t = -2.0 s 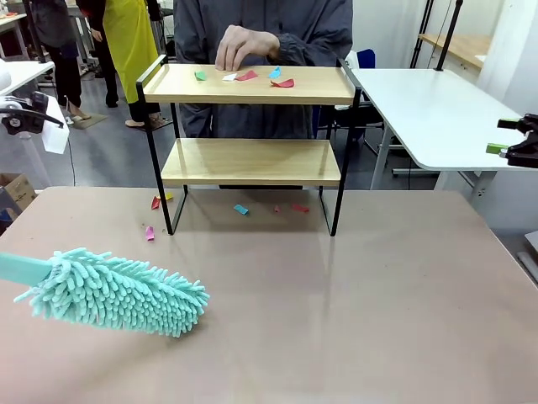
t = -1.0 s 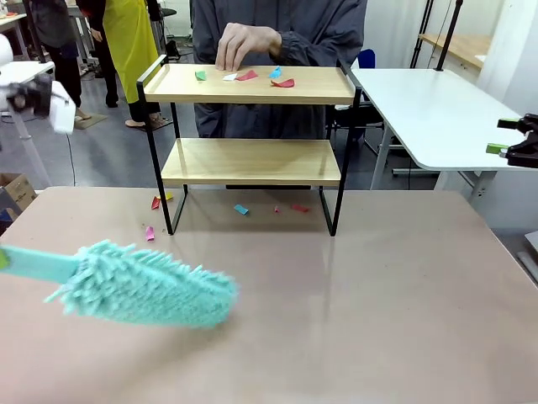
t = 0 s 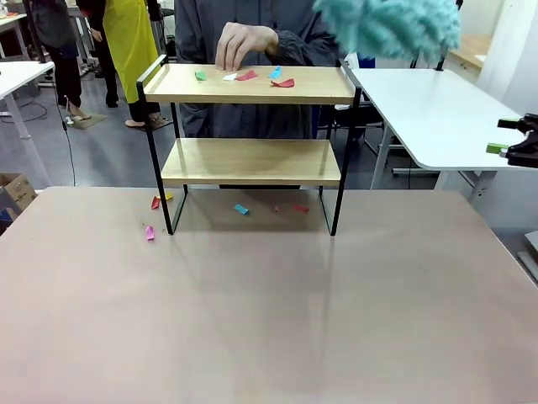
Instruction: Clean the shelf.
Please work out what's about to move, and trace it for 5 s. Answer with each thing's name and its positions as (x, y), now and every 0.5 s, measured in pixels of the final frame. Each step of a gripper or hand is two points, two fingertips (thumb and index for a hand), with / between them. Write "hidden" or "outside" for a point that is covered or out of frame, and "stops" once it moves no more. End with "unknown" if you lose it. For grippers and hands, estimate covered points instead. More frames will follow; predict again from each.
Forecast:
turquoise microfiber duster: (370, 10) hidden (378, 3) (361, 8) (343, 62) (340, 77) (315, 86) (261, 84) (224, 78) (188, 72) (186, 51)
white paper scrap: (230, 77) (230, 77) (230, 77) (230, 77) (230, 77) hidden hidden hidden hidden hidden (131, 246)
red paper scrap: (246, 76) (246, 76) (246, 76) (246, 76) (246, 76) hidden hidden hidden hidden hidden (123, 229)
red paper scrap: (282, 83) (282, 83) (282, 83) (282, 83) (282, 83) hidden hidden hidden hidden hidden (163, 221)
blue paper scrap: (275, 72) (275, 72) (275, 72) (275, 72) (275, 72) hidden hidden hidden hidden hidden (203, 204)
person's hand: (236, 66)/(219, 68) (256, 74)/(245, 77) outside outside outside outside outside outside outside outside outside
robot's left gripper: outside outside outside (374, 4)/(364, 11) (356, 61)/(347, 66) (349, 92)/(341, 95) (338, 95)/(331, 99) (259, 97)/(252, 100) (154, 93)/(146, 95) (154, 81)/(146, 82) (174, 49)/(166, 52)

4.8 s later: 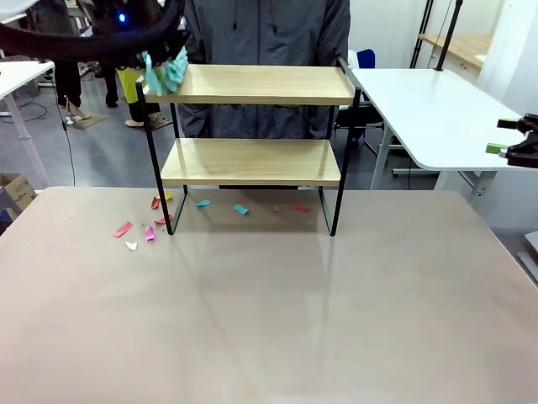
turquoise microfiber duster: (166, 69) (217, 24) (250, 35) (200, 171) (163, 234) (144, 275) (146, 278) stops
robot's left gripper: (164, 74)/(156, 76) (186, 33)/(179, 37) (169, 45)/(165, 49) (108, 158)/(106, 156) (55, 237)/(55, 234) (43, 245)/(42, 242) stops

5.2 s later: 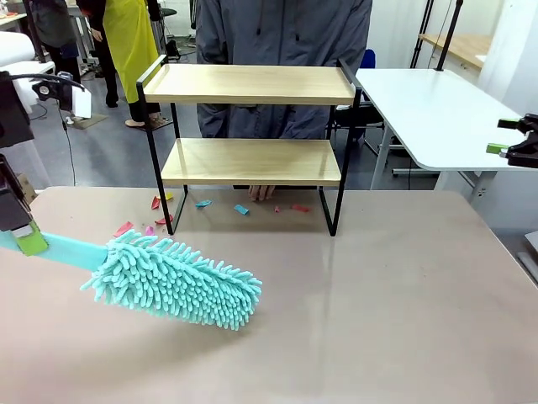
turquoise microfiber duster: (146, 279) (156, 264) (226, 232) (263, 232) (272, 237) (279, 228) (288, 223) (297, 224) (305, 226) (308, 227) (297, 225)
person's hand: (261, 187)/(253, 199) (261, 187)/(253, 199) (273, 160)/(265, 173) outside outside outside outside outside outside outside outside
robot's left gripper: (44, 247)/(44, 244) (66, 241)/(65, 237) (167, 234)/(163, 232) (225, 248)/(220, 245) (228, 252)/(223, 249) (253, 255)/(247, 253) (260, 246)/(254, 244) (278, 256)/(272, 255) (291, 262)/(285, 261) (293, 270)/(287, 269) (285, 267)/(279, 266)

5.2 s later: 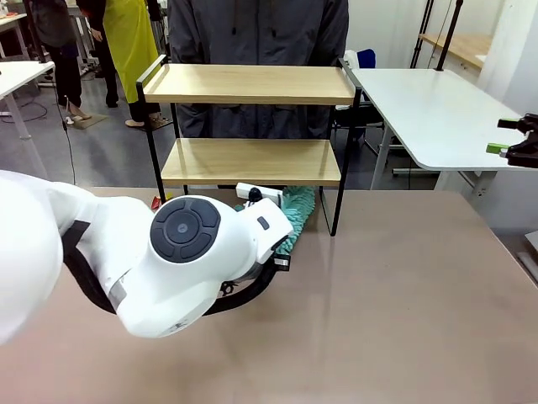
turquoise microfiber duster: (290, 224) (245, 220) (192, 212) hidden (202, 215) (220, 216) (207, 218) (181, 216) (189, 212) (232, 211) (273, 221)
robot's left gripper: (275, 268)/(269, 267) (233, 261)/(227, 261) (181, 230)/(175, 229) (181, 235)/(175, 234) (199, 235)/(193, 234) (211, 250)/(206, 249) (199, 254)/(193, 253) (171, 250)/(165, 250) (182, 244)/(176, 243) (214, 226)/(208, 225) (266, 267)/(262, 265)

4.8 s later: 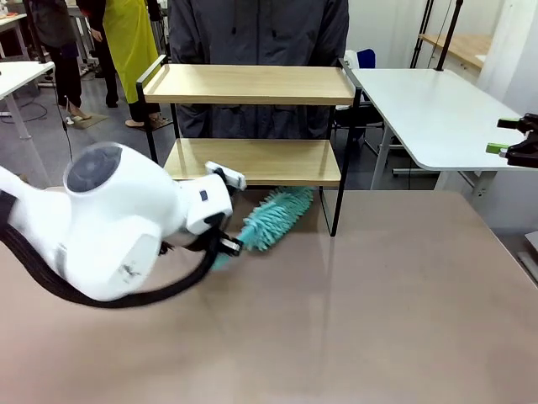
turquoise microfiber duster: (269, 224) (279, 216) (200, 235) (147, 247) (147, 238) (157, 229) (169, 220) (181, 211) (226, 208) (262, 224) (271, 235)
robot's left gripper: (237, 250)/(233, 249) (238, 241)/(234, 239) (128, 235)/(126, 233) (59, 201)/(60, 198) (65, 180)/(67, 176) (59, 184)/(60, 181) (59, 184)/(61, 181) (77, 174)/(79, 171) (143, 190)/(143, 186) (178, 211)/(178, 206) (184, 220)/(184, 216)
robot's right gripper: (498, 126)/(489, 148) (499, 126)/(489, 148) (498, 126)/(489, 148) (499, 126)/(489, 148) (499, 126)/(489, 147) (499, 126)/(489, 147) (499, 126)/(489, 147) (491, 92)/(482, 118) (448, 79)/(462, 97) (402, 150)/(417, 159) (389, 170)/(398, 188)

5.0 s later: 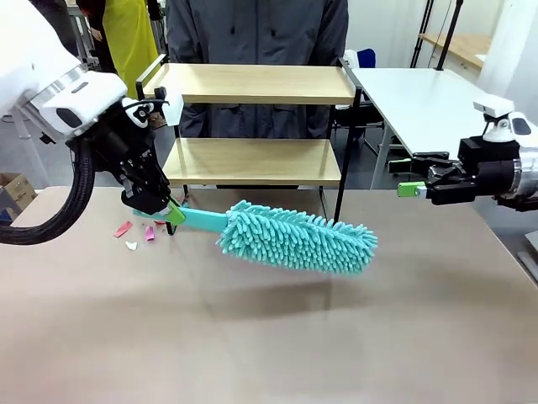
turquoise microfiber duster: (271, 235) (289, 220) (296, 214) (295, 216) (291, 212) (291, 211) (292, 211) (292, 211) (290, 212) (287, 213) (286, 215)
robot's left gripper: (184, 220)/(184, 216) (197, 216)/(197, 212) (206, 215)/(206, 212) (203, 221)/(203, 217) (200, 219)/(200, 215) (199, 214)/(200, 210) (199, 218)/(200, 214) (196, 217)/(197, 213) (195, 216)/(195, 213) (194, 216)/(195, 213) (185, 219)/(190, 196)
robot's right gripper: (389, 170)/(398, 188) (387, 174)/(397, 192) (381, 175)/(386, 196) (372, 186)/(379, 206) (376, 185)/(383, 206) (370, 193)/(378, 214) (358, 198)/(369, 218) (345, 197)/(355, 214) (340, 208)/(342, 211) (338, 212)/(340, 217) (336, 215)/(338, 220)

